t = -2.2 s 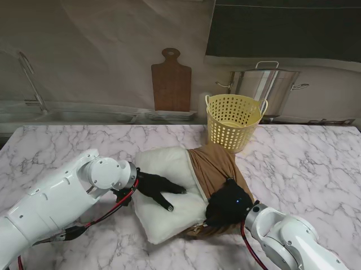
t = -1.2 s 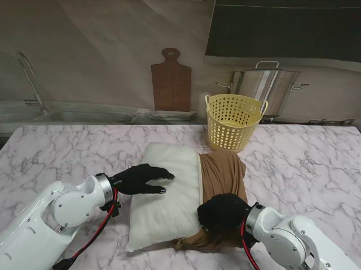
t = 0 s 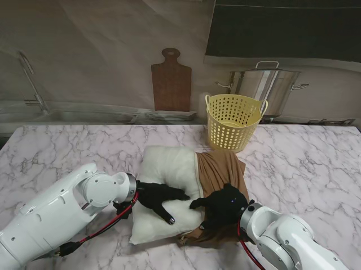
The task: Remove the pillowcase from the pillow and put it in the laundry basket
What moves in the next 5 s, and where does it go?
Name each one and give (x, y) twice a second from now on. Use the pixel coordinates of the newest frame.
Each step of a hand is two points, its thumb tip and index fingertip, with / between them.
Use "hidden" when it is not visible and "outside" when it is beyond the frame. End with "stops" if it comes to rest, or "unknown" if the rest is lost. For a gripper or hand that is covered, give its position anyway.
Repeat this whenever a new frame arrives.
white pillow: (188, 195) (192, 199) (201, 202) (192, 201) (179, 196) (186, 201) (191, 205) stops
brown pillowcase: (218, 200) (227, 198) (238, 198) (227, 202) (213, 205) (222, 204) (228, 206) (222, 204) (223, 205) (226, 208) (228, 211)
left robot hand: (173, 222)/(189, 198) (169, 229)/(191, 205) (170, 231)/(193, 207) (161, 213)/(177, 189) (180, 206)/(191, 183) (177, 220)/(194, 194) (172, 227)/(193, 199) (168, 224)/(191, 194) (168, 224)/(191, 193) (167, 224)/(190, 195) (165, 225)/(189, 196)
right robot hand: (201, 227)/(191, 207) (217, 223)/(209, 209) (233, 219)/(233, 213) (200, 226)/(209, 215) (183, 229)/(189, 215) (209, 230)/(213, 218) (217, 227)/(220, 221) (200, 214)/(201, 209) (201, 195)/(188, 167) (211, 197)/(204, 178) (221, 199)/(221, 188)

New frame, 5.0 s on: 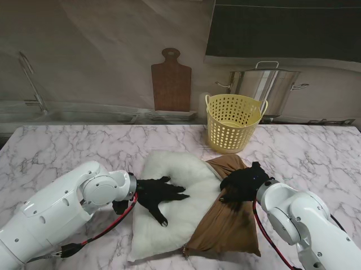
white pillow: (190, 204) (193, 204) (193, 204) (186, 202) (172, 209) (173, 210) (181, 214) (184, 213) (172, 213) (166, 213) (169, 213)
brown pillowcase: (228, 211) (231, 218) (231, 222) (219, 227) (207, 229) (210, 229) (220, 230) (222, 229) (209, 227) (203, 228) (206, 227)
left robot hand: (165, 225)/(189, 196) (166, 224)/(190, 197) (165, 222)/(189, 196) (157, 199)/(173, 179) (187, 183)/(199, 167) (189, 202)/(201, 183) (185, 208)/(199, 188) (175, 203)/(188, 181) (170, 188)/(182, 165) (174, 183)/(184, 161) (179, 202)/(189, 182)
right robot hand: (221, 199)/(221, 188) (236, 202)/(237, 193) (241, 205)/(243, 196) (221, 218)/(226, 204) (208, 224)/(210, 208) (216, 219)/(218, 205) (235, 213)/(234, 202) (244, 213)/(237, 199) (228, 212)/(222, 194) (222, 211)/(216, 193) (230, 207)/(221, 191)

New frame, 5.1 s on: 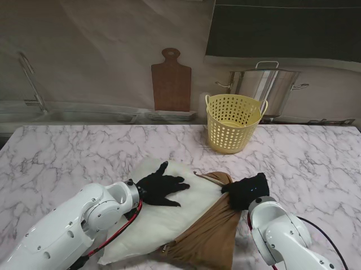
white pillow: (169, 213) (179, 213) (173, 213) (169, 213) (168, 213) (168, 213) (169, 213) (171, 212) (169, 213) (167, 213) (165, 213)
brown pillowcase: (207, 227) (222, 227) (212, 229) (205, 226) (202, 222) (203, 223) (207, 225) (210, 225) (205, 223) (202, 222) (201, 224)
left robot hand: (180, 206)/(190, 186) (175, 206)/(186, 185) (170, 205)/(181, 185) (169, 205)/(179, 185) stops
right robot hand: (232, 206)/(222, 191) (249, 207)/(237, 195) (238, 215)/(231, 204) (224, 205)/(228, 185) (211, 188)/(220, 159) (211, 185)/(214, 163) (233, 190)/(235, 179) (244, 195)/(251, 185) (227, 190)/(223, 174) (215, 190)/(199, 171) (215, 194)/(198, 181)

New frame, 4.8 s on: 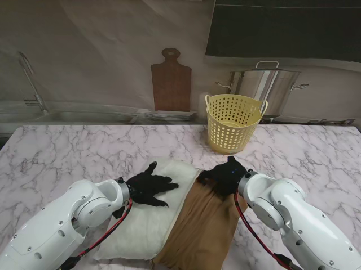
white pillow: (166, 213) (164, 213) (163, 212) (162, 209) (162, 207) (161, 208) (161, 208) (161, 208) (159, 208) (156, 209) (153, 208)
brown pillowcase: (202, 223) (199, 227) (200, 229) (200, 228) (202, 228) (202, 229) (197, 232) (192, 234) (187, 235) (183, 234) (180, 229)
left robot hand: (168, 206)/(178, 186) (167, 208)/(179, 188) (166, 207)/(178, 188) (170, 186)/(178, 165) (178, 186)/(185, 169) (186, 199)/(193, 186) (179, 199)/(186, 186) (171, 199)/(180, 186) (166, 198)/(174, 185) (164, 197)/(172, 184) (165, 197)/(172, 182)
right robot hand: (214, 191)/(198, 180) (215, 200)/(199, 184) (221, 200)/(214, 184) (222, 196)/(216, 181) (225, 196)/(219, 180) (229, 199)/(224, 183) (233, 208)/(225, 192) (238, 218)/(227, 201) (235, 223)/(224, 207) (224, 223)/(217, 204) (212, 221)/(200, 191)

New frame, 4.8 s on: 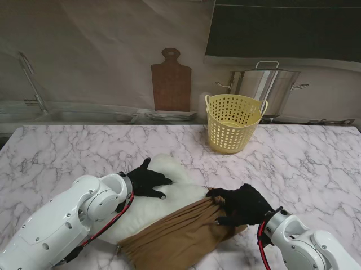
brown pillowcase: (180, 230) (179, 227) (179, 227) (183, 230) (187, 228) (196, 222) (200, 224) (199, 225) (196, 224) (192, 223) (199, 224)
left robot hand: (165, 197)/(172, 182) (164, 196)/(171, 182) (165, 196)/(171, 182) (165, 197)/(171, 182) (161, 192)/(166, 178) (173, 173)/(178, 157) (179, 196)/(186, 182) (180, 204)/(187, 192) (178, 204)/(184, 190) stops
right robot hand: (216, 222)/(206, 195) (207, 221)/(191, 186) (201, 215)/(182, 185) (209, 215)/(201, 202) (216, 213)/(209, 200) (217, 195)/(210, 181) (227, 202)/(220, 189) (228, 209)/(220, 195) (223, 217)/(213, 199) (216, 223)/(203, 203) (225, 219)/(216, 203)

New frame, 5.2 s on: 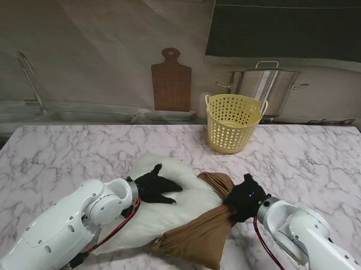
white pillow: (161, 206) (171, 209) (166, 209) (156, 206) (156, 205) (158, 205) (162, 204) (161, 203) (157, 203) (153, 199) (154, 199)
brown pillowcase: (203, 224) (216, 224) (208, 224) (193, 224) (195, 222) (202, 218) (210, 217) (207, 218) (199, 219) (190, 221) (191, 222)
left robot hand: (175, 203)/(182, 190) (174, 204)/(182, 190) (169, 200)/(175, 184) (177, 179)/(183, 162) (185, 198)/(191, 184) (182, 207)/(190, 192) (180, 206)/(187, 190) (178, 203)/(185, 187) (175, 198)/(181, 180) (167, 177)/(171, 159) (201, 198)/(209, 180)
right robot hand: (231, 217)/(225, 202) (249, 216)/(245, 202) (236, 217)/(232, 204) (216, 213)/(211, 200) (221, 210)/(215, 197) (234, 210)/(231, 195) (250, 214)/(242, 198) (244, 219)/(237, 202) (226, 222)/(223, 206) (217, 214)/(211, 200) (217, 213)/(212, 199)

